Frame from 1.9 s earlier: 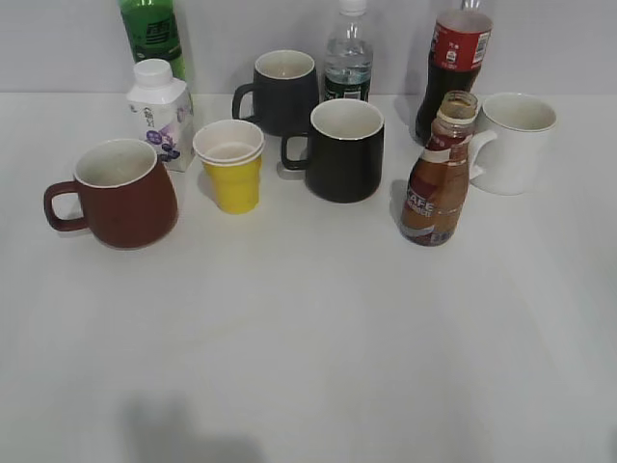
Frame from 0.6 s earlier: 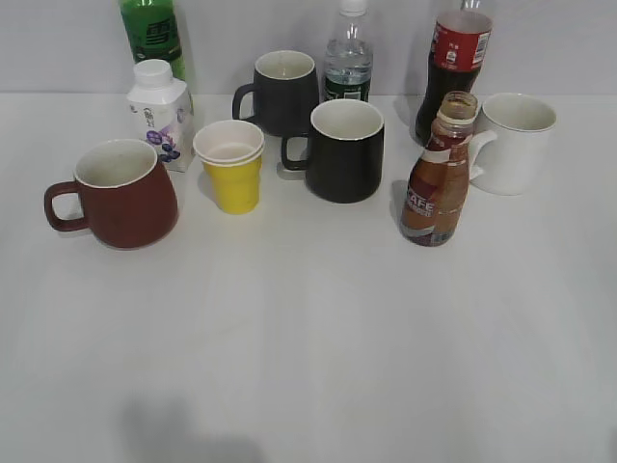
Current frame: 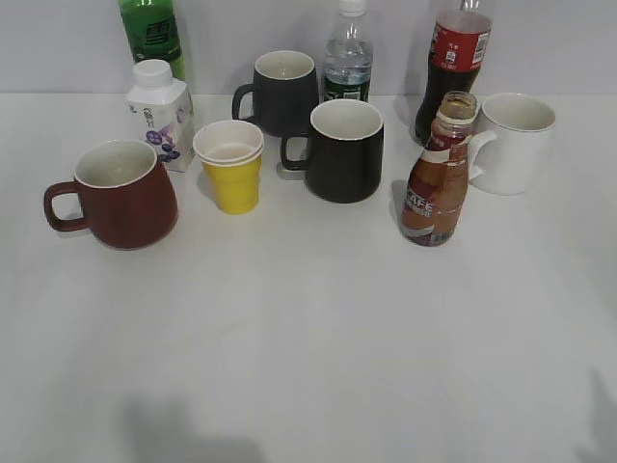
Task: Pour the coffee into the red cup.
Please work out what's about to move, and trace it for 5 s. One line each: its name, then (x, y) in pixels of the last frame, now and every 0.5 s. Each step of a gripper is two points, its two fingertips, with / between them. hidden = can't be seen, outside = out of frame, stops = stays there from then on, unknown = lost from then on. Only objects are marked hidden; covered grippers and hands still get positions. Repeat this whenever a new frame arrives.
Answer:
red mug: (119, 194) (119, 194) (119, 194) (119, 194) (119, 194) (119, 194) (119, 194) (123, 189) (121, 187) (117, 194) (156, 206)
robot's left gripper: outside outside outside/(1, 190) (26, 208)/(50, 211) (38, 207)/(61, 210) (34, 214)/(58, 216) (44, 199)/(67, 201) (65, 188)/(86, 189) (69, 183)/(73, 183) (41, 176)/(46, 177) (110, 180)/(114, 181)
robot's right gripper: outside outside (606, 157)/outside (565, 156)/outside (567, 155)/outside (567, 156)/outside (567, 156)/outside (549, 168)/(608, 157) (465, 191)/(519, 172) (428, 198)/(481, 182) (400, 197)/(447, 183)

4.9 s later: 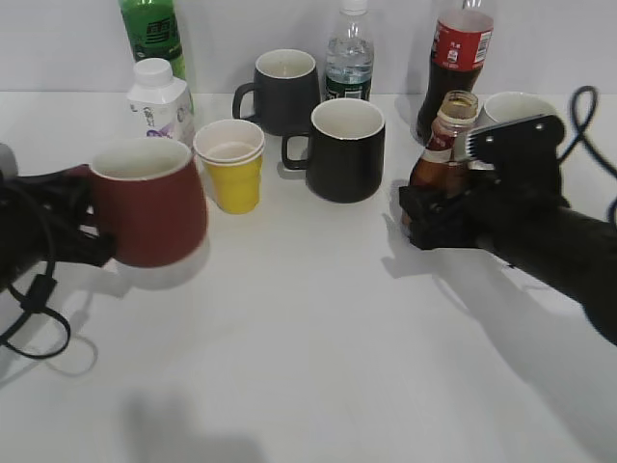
red mug: (142, 202) (203, 221) (255, 237) (278, 244) (291, 254) (304, 251) (316, 248) stops
brown coffee bottle: (439, 174) (437, 160) (431, 144) (412, 121) (398, 111) (393, 113) (387, 115) (385, 114) (383, 113) (380, 114) (377, 117)
robot's left gripper: (88, 175)/(93, 176) (173, 195)/(177, 198) (229, 192)/(233, 194) (244, 186)/(247, 189) (262, 192)/(265, 195) (291, 192)/(294, 195) (289, 188)/(292, 191) (288, 188)/(291, 191) (283, 183)/(286, 186) (283, 184)/(286, 187) (283, 191)/(286, 194)
robot's right gripper: (407, 196)/(457, 182) (396, 191)/(436, 179) (382, 162)/(423, 142) (374, 127)/(413, 91) (357, 123)/(386, 76) (359, 124)/(381, 73) (361, 123)/(379, 73) (360, 117)/(378, 65) (360, 117)/(377, 66) (357, 118)/(372, 67) (355, 120)/(368, 69)

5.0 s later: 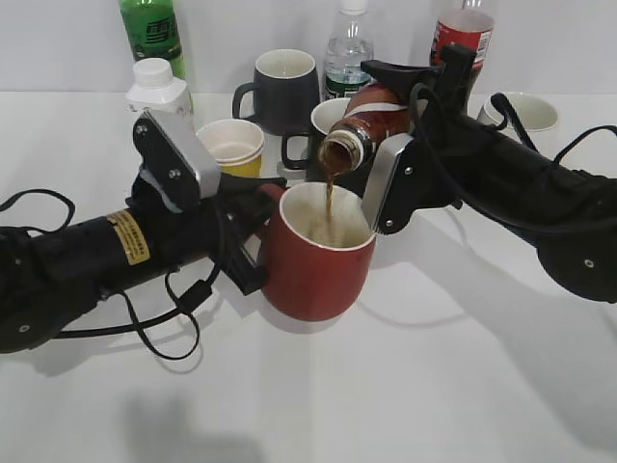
red mug: (314, 249) (313, 256) (311, 263) (308, 270) (308, 270) (308, 270) (308, 271) (308, 271) (308, 271) (308, 269) (309, 266)
brown coffee bottle: (377, 117) (376, 118) (374, 120) (372, 123) (371, 125) (368, 127) (367, 129) (366, 129) (366, 129) (368, 127) (371, 123)
robot's left gripper: (283, 191)/(286, 194) (283, 197)/(286, 201) (283, 202)/(286, 205) (282, 206)/(284, 209) (281, 203)/(284, 206) (280, 206)/(283, 209) (280, 206)/(283, 210) (280, 206)/(283, 210) (280, 206)/(283, 210) (281, 204)/(283, 207) (281, 201)/(284, 204)
robot's right gripper: (355, 120)/(368, 69) (354, 121)/(366, 70) (354, 121)/(366, 70) (352, 122)/(362, 72) (352, 123)/(360, 73) (349, 125)/(356, 75) (349, 125)/(355, 75) (349, 124)/(354, 74) (350, 123)/(354, 74) (353, 120)/(358, 71) (353, 120)/(361, 70)

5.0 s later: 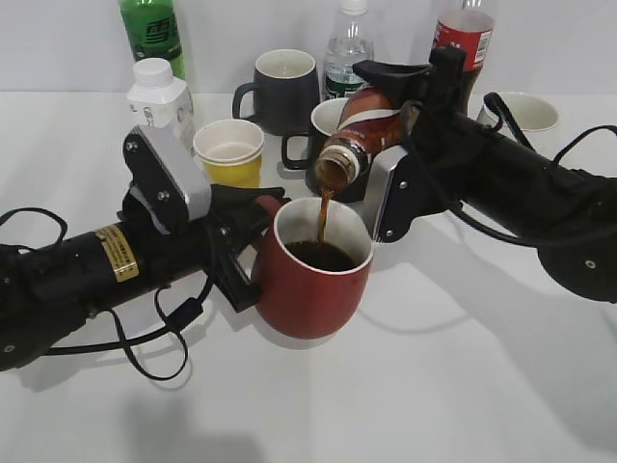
red mug: (309, 265) (291, 256) (261, 203) (186, 152) (98, 127) (96, 137) (123, 155) (134, 169) (138, 173) stops
brown coffee bottle: (371, 123) (382, 113) (402, 94) (429, 80) (454, 82) (462, 86) (463, 86) (464, 86) (461, 91) (454, 111) (444, 141)
robot's left gripper: (282, 200)/(284, 203) (257, 199)/(260, 202) (241, 162)/(244, 165) (130, 113)/(134, 114) (32, 109)/(37, 110) (27, 125)/(32, 126) (70, 154)/(74, 155) (77, 153)/(83, 154) (77, 165)/(102, 169) (47, 165)/(75, 168) (30, 177)/(59, 180)
robot's right gripper: (353, 120)/(361, 70) (355, 123)/(373, 71) (365, 103)/(398, 57) (394, 99)/(436, 69) (416, 109)/(462, 91) (424, 115)/(470, 100) (424, 115)/(471, 100) (425, 115)/(471, 100) (425, 116)/(471, 101) (418, 145)/(462, 130) (404, 171)/(445, 162)

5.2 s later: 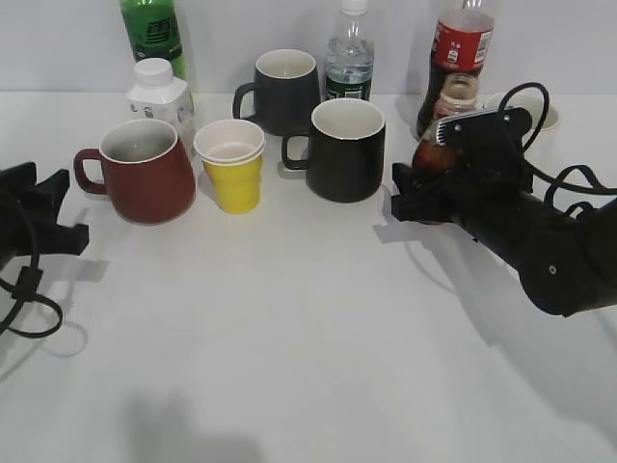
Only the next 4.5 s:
robot's left gripper: (32, 172)/(61, 177) (38, 179)/(67, 183) (37, 185)/(65, 186) outside outside stops
robot's right gripper: (401, 173)/(447, 162) (416, 187)/(466, 175) (440, 231)/(492, 217) (528, 331)/(586, 304) (126, 15)/outside outside stops

